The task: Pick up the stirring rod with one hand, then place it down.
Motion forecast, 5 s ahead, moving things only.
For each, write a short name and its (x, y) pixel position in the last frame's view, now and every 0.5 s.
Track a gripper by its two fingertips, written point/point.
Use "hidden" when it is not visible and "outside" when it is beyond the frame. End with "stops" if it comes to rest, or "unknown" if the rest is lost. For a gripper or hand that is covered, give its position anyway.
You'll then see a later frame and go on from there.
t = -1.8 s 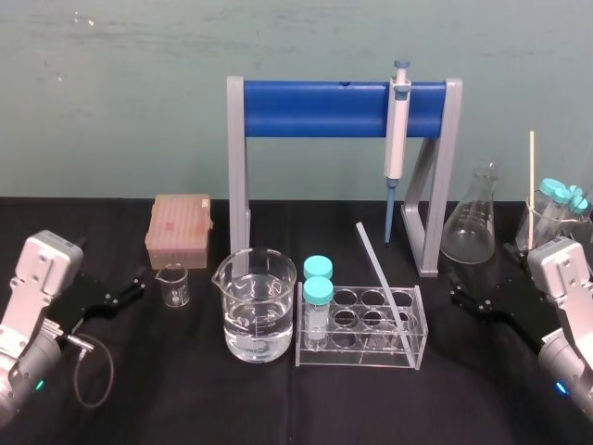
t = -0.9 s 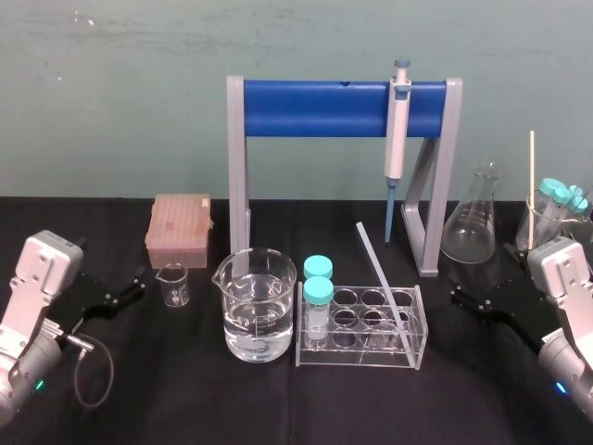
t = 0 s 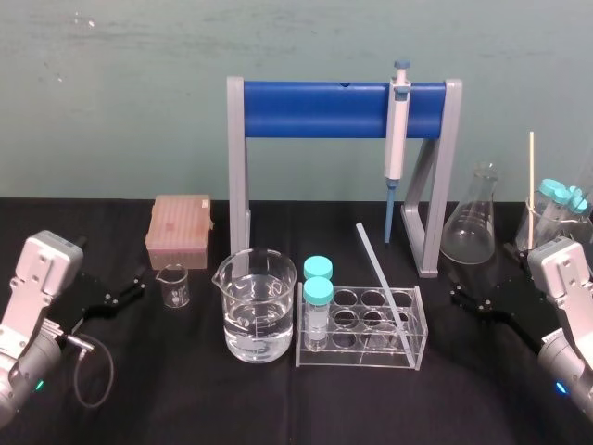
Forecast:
white translucent stirring rod: (385, 295) (385, 295) (385, 295) (385, 295) (385, 295) (385, 295) (385, 295) (385, 295) (389, 293) (393, 272) (396, 238)
robot's right gripper: (450, 278)/(501, 252) (450, 276)/(501, 250) (428, 266)/(478, 233) (389, 267)/(432, 231) (361, 270)/(398, 237) (347, 266)/(381, 238) (347, 268)/(380, 241) (348, 265)/(377, 242) (356, 259)/(370, 248) (365, 256)/(368, 253) (365, 249)/(368, 246)

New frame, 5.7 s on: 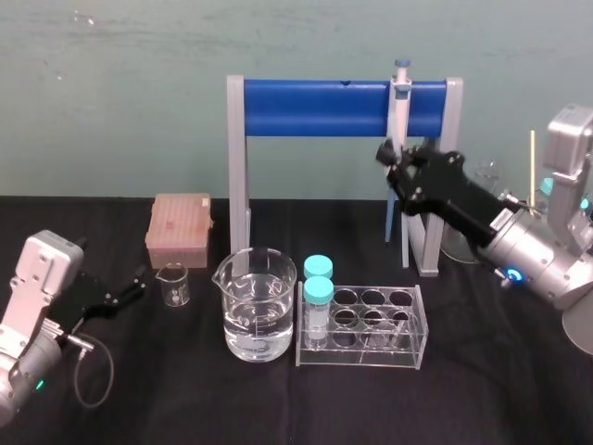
white translucent stirring rod: (400, 191) (409, 208) (418, 217) stops
robot's right gripper: (379, 151)/(383, 148) (390, 170)/(394, 167) (399, 182)/(403, 179) stops

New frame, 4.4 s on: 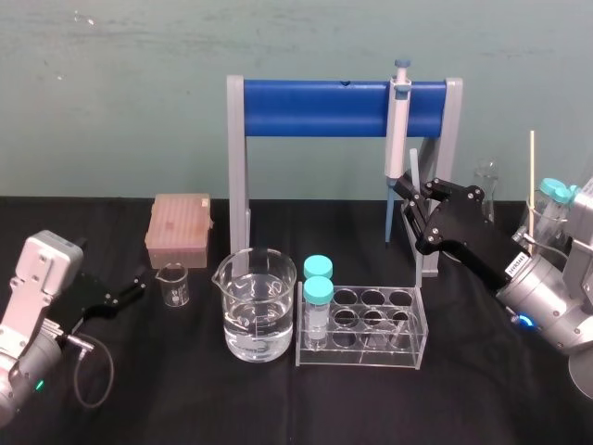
white translucent stirring rod: (416, 218) (416, 218) (416, 218) (416, 218) (412, 217) (409, 225) (404, 239) (399, 255) (398, 263) (392, 279) (390, 285)
robot's right gripper: (397, 183)/(401, 180) (397, 183)/(401, 180) (397, 183)/(401, 180) (397, 183)/(401, 180) (393, 183)/(397, 179) (387, 190)/(391, 187) (380, 208)/(384, 204) (377, 220)/(380, 217) (376, 230)/(379, 226) (368, 246)/(372, 242) (362, 250)/(365, 247)

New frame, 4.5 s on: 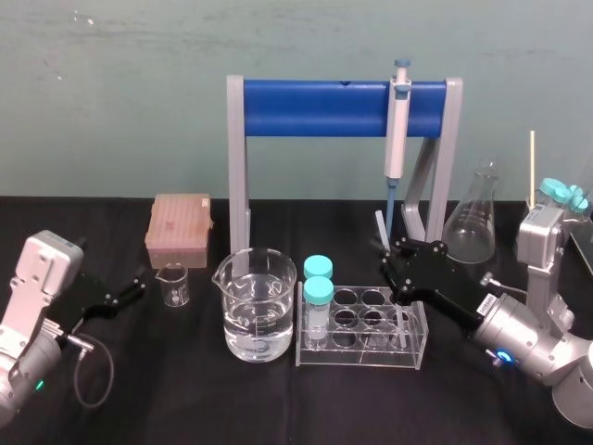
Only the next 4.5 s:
white translucent stirring rod: (392, 279) (390, 285) (387, 291) (385, 296) stops
robot's right gripper: (368, 246)/(372, 242) (362, 250)/(365, 247) (361, 250)/(366, 245) (350, 256)/(371, 235) (344, 264)/(378, 230) (377, 210)/(423, 177) (457, 225)/(508, 212) (460, 231)/(510, 219) stops

